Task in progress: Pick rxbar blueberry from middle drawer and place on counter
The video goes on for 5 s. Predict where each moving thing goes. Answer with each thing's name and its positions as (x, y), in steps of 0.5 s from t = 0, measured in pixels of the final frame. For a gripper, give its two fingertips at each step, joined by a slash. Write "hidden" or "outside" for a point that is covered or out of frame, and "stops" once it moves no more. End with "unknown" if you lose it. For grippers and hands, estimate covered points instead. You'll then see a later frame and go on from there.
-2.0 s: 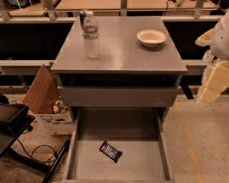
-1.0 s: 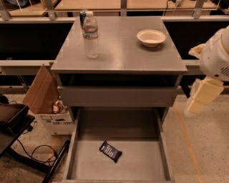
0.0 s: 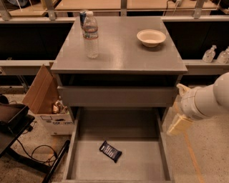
robot gripper with yellow fingers: (169, 133)/(177, 85) (168, 130)/(177, 82) (161, 135)/(171, 89) (150, 150)/(162, 109) (145, 157)/(156, 119) (141, 158)/(151, 123) (132, 158)/(143, 124) (122, 159)/(133, 127) (115, 164)/(127, 132) (111, 170)/(124, 138) (107, 173)/(121, 141)

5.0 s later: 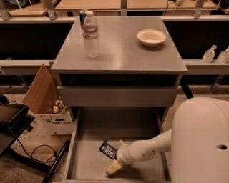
dark blue rxbar blueberry bar: (111, 152) (111, 152) (110, 153) (109, 154) (109, 154) (111, 137) (112, 119) (131, 99) (138, 80) (136, 65) (128, 58)
robot gripper with yellow fingers: (107, 173)/(121, 141) (105, 169)/(117, 143) (104, 163)/(113, 145) (105, 159)/(111, 147) (106, 159)/(112, 147) (106, 142)/(111, 130) (106, 125)/(110, 112) (125, 106)/(129, 91) (132, 87)/(137, 71) (131, 72)/(135, 56) (124, 65)/(129, 51)

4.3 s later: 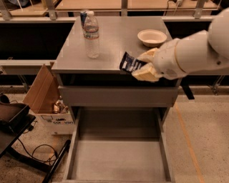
dark blue rxbar blueberry bar: (138, 67) (131, 60) (123, 53) (117, 50) (116, 52) (116, 54) (116, 58) (117, 60) stops
robot gripper with yellow fingers: (133, 74)/(138, 58) (126, 67)/(131, 53) (119, 60)/(124, 47) (114, 56)/(119, 44) (113, 58)/(118, 45) (112, 60)/(117, 47) (111, 66)/(119, 43) (110, 71)/(123, 37) (114, 64)/(129, 26) (136, 47)/(150, 13) (157, 30)/(172, 0)

